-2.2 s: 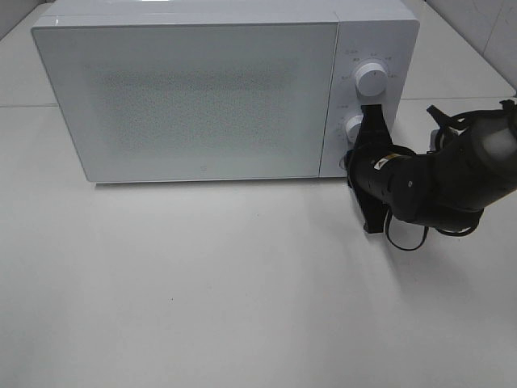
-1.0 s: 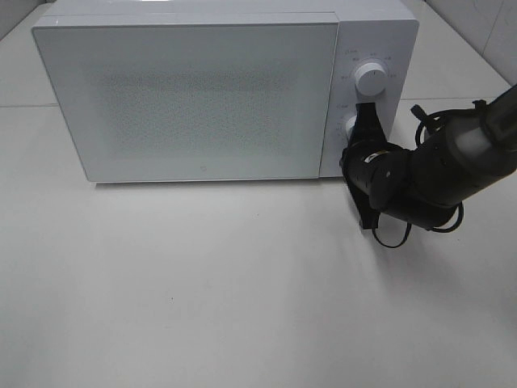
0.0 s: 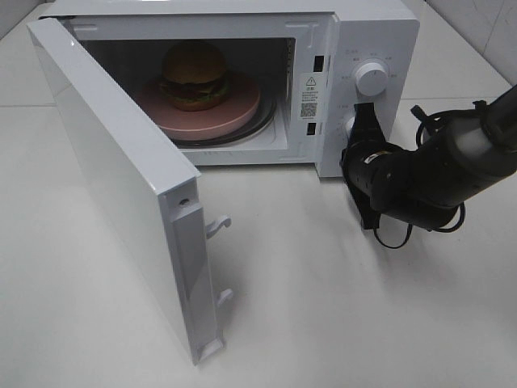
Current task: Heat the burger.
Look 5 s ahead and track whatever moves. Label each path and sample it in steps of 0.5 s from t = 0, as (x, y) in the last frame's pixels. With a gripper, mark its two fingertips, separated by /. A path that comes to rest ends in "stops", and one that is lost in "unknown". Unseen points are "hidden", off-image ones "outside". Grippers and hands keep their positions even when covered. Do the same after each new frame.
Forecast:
right gripper: (349, 158)/(349, 165) (346, 160)/(342, 169) (344, 161)/(335, 173) (338, 161)/(334, 177) (328, 159)/(342, 181) (318, 158)/(349, 184) (345, 169)/(352, 194) (372, 181)/(355, 205) (359, 176)/(334, 198) (318, 159)/(297, 181) (281, 144)/(263, 166)

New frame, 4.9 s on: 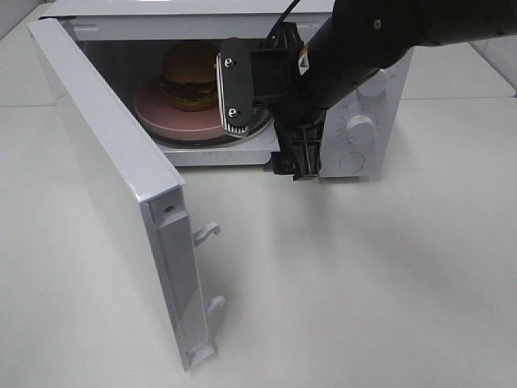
pink plate: (197, 105) (197, 105) (197, 105) (197, 105) (197, 105) (197, 105) (198, 105) (198, 104) (203, 106) (211, 109) (214, 114)
burger: (194, 76) (194, 76) (194, 76) (194, 76) (194, 76) (194, 76) (194, 76) (195, 76) (199, 77) (206, 78) (207, 83)
right gripper: (286, 145)/(267, 167) (262, 139)/(245, 163) (238, 133)/(223, 159) (222, 127)/(208, 153) (213, 123)/(197, 147) (208, 121)/(192, 144) (205, 122)/(192, 142) (203, 123)/(192, 140) (206, 126)/(198, 139) (213, 129)/(206, 140) (222, 135)/(216, 145)

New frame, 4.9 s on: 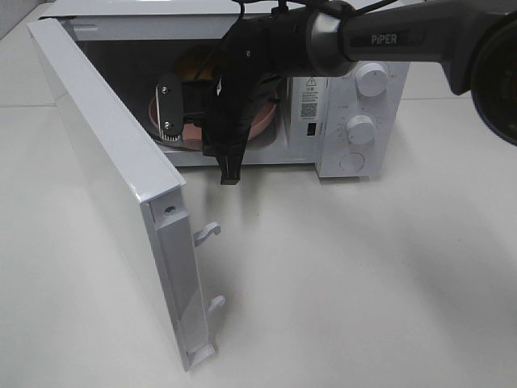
pink plate: (213, 112) (216, 122) (218, 132) (224, 140) (232, 146) (255, 158) (286, 170) (328, 192) (361, 213) (405, 222) (482, 211)
burger: (207, 81) (205, 93) (204, 104) (206, 112) (211, 118) (233, 125) (264, 131) (312, 146) (346, 162) (390, 171) (472, 168)
right gripper: (220, 133)/(214, 143) (229, 143)/(224, 153) (239, 154)/(234, 163) (251, 162)/(247, 172) (266, 170)/(261, 180) (295, 184)/(289, 196) (331, 196)/(325, 209) (378, 224)/(370, 236) (415, 248)/(404, 263) (448, 259)/(436, 273) outside

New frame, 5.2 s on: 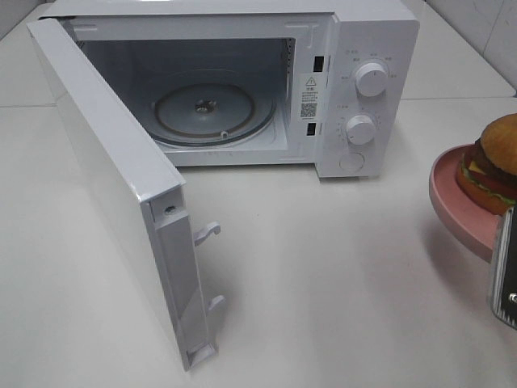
pink plate: (515, 206) (515, 203) (515, 212) hidden hidden (515, 264) stops
right gripper: outside outside (515, 233)/(515, 245) (515, 235)/(515, 247) (515, 246)/(515, 258) (515, 252)/(515, 275) (515, 252)/(512, 275) (515, 251)/(505, 266) (515, 253)/(503, 259) outside outside

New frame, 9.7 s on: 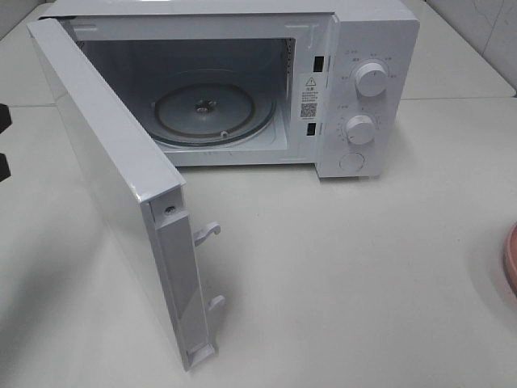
white microwave door: (115, 174) (124, 171) (177, 138) (195, 112) (195, 105) stops
left gripper: (9, 115)/(8, 166) (71, 114)/(69, 162) (133, 101)/(136, 145) (187, 72)/(204, 109) (239, 70)/(259, 106) (261, 74)/(284, 106) (250, 93)/(274, 119) (236, 174)/(241, 219) (123, 163)/(128, 224) outside outside

